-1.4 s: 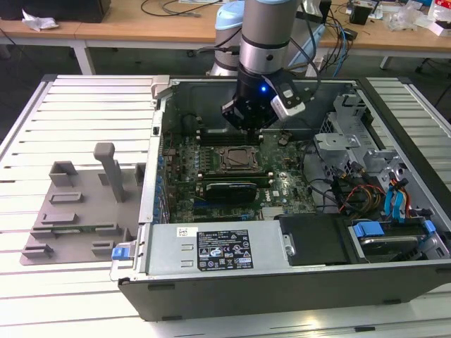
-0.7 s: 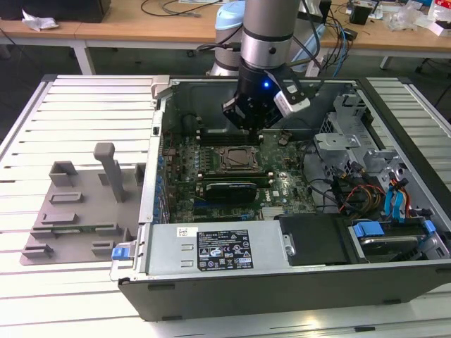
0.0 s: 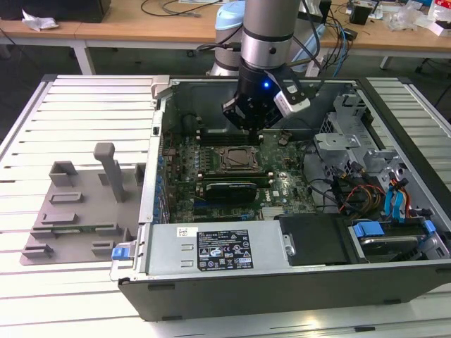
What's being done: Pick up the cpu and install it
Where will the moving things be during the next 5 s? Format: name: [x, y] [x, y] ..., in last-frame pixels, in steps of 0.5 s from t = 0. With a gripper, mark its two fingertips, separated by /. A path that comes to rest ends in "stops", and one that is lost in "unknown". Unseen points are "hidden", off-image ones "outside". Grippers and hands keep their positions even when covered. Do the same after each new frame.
gripper: [250, 146]/[250, 146] [250, 146]/[250, 146] [251, 152]/[251, 152] [252, 158]/[252, 158] [253, 162]/[252, 162] [251, 165]/[250, 165] [250, 167]/[250, 167] [250, 168]/[250, 168] [248, 160]/[248, 160] [247, 160]/[247, 160] [245, 163]/[244, 163]

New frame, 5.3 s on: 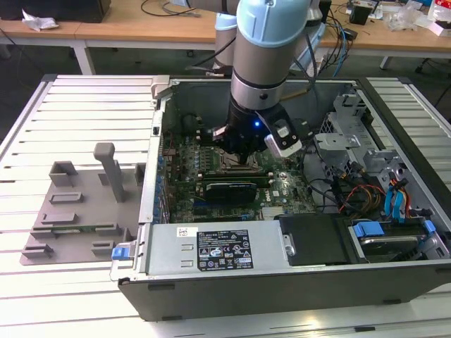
gripper: [241, 165]/[241, 165] [234, 169]/[233, 169] [224, 173]/[224, 173] [217, 175]/[217, 175] [217, 175]/[217, 175] [216, 173]/[216, 173] [218, 171]/[218, 171] [225, 170]/[225, 170] [231, 166]/[230, 166] [231, 162]/[231, 162] [232, 154]/[231, 154]

